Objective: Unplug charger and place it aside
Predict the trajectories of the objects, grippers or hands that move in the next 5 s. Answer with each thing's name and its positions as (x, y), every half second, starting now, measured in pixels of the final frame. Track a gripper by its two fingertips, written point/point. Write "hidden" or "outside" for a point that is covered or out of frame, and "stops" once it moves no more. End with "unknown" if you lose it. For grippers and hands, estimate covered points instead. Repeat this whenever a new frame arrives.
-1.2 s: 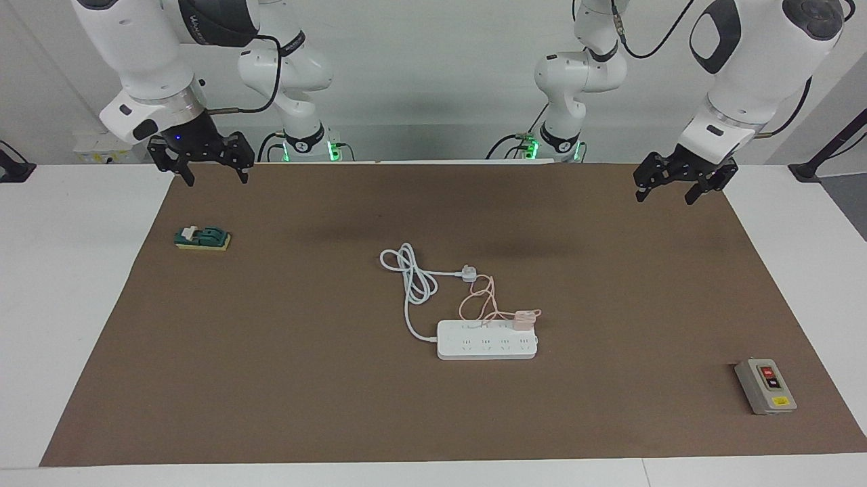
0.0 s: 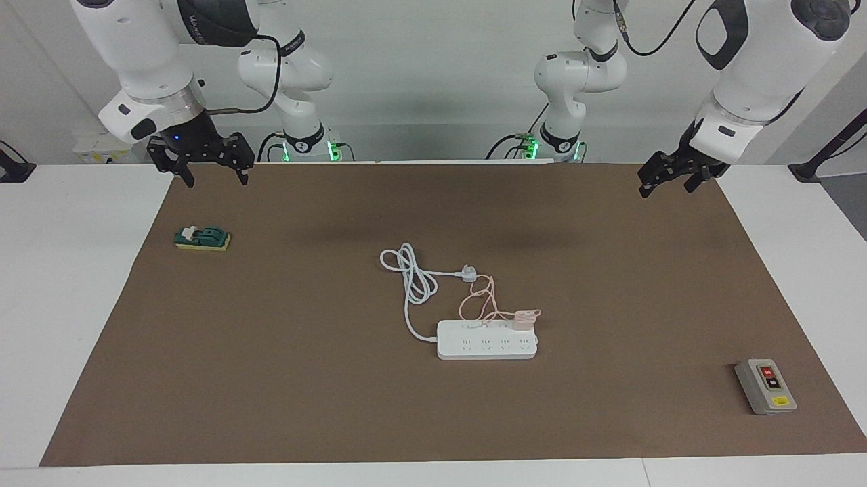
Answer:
pink charger: (524, 321) (524, 321) (524, 321) (524, 321) (524, 321) (524, 321) (524, 321) (524, 321) (524, 321) (525, 321) (565, 315)
robot's left gripper: (646, 193)/(688, 188) (603, 230)/(628, 204) (572, 298)/(573, 259) (536, 328)/(533, 292) (533, 326)/(531, 291) (530, 327)/(526, 294) (529, 329)/(525, 298) (525, 327)/(523, 314) (525, 326)/(523, 315) (525, 326)/(524, 315) (569, 318)/(566, 306)
robot's right gripper: (194, 183)/(243, 181) (265, 203)/(303, 215) (353, 242)/(375, 268) (432, 283)/(440, 318) (459, 306)/(463, 343) (464, 320)/(468, 357) stops

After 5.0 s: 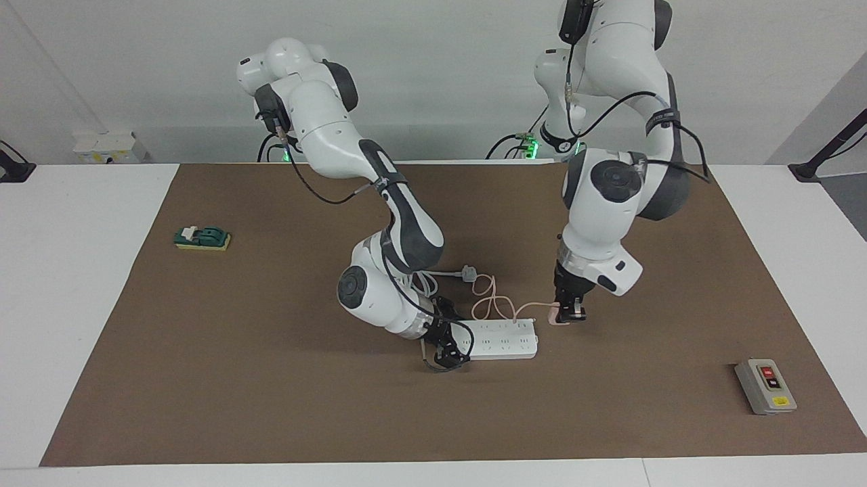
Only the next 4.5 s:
pink charger: (559, 317) (653, 268) (669, 263) (664, 271) (658, 266) stops
robot's left gripper: (564, 320)/(561, 308) (647, 270)/(649, 258) (710, 246)/(714, 237) (685, 248)/(696, 230) (675, 226)/(704, 210) (653, 191)/(691, 182) (654, 186)/(695, 181) (650, 178)/(693, 176) stops
robot's right gripper: (462, 325)/(466, 359) (462, 324)/(466, 360) (441, 321)/(442, 360) (361, 279)/(363, 319) (271, 248)/(289, 276) (200, 217)/(238, 227) (173, 170)/(223, 170) stops

